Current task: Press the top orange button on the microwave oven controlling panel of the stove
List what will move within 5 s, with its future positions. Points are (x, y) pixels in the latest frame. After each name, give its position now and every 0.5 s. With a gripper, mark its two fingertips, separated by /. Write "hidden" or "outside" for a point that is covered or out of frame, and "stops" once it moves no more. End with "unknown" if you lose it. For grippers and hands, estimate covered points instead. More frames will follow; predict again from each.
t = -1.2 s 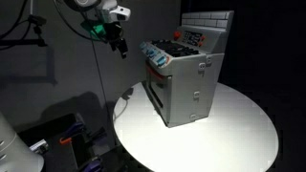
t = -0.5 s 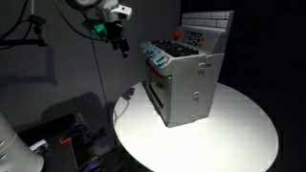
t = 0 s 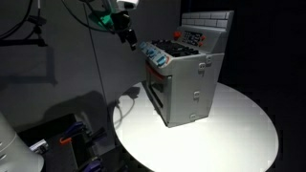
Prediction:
black robot gripper: (123, 42)/(133, 50) (136, 36)/(147, 42) (148, 35)/(158, 40) (160, 34)/(169, 39) (170, 33)/(178, 38) (173, 33)/(182, 37) (177, 32)/(185, 36) (183, 31)/(192, 35) (191, 33)/(199, 38) (195, 36)/(204, 41) (198, 37)/(207, 43)

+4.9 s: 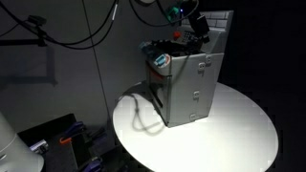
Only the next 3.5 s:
black robot gripper: (198, 37)/(207, 43) (199, 38)/(208, 43) (199, 38)/(208, 43) (201, 38)/(209, 43) (197, 37)/(205, 42) (184, 32)/(190, 37) (170, 30)/(177, 34) (154, 24)/(163, 27)

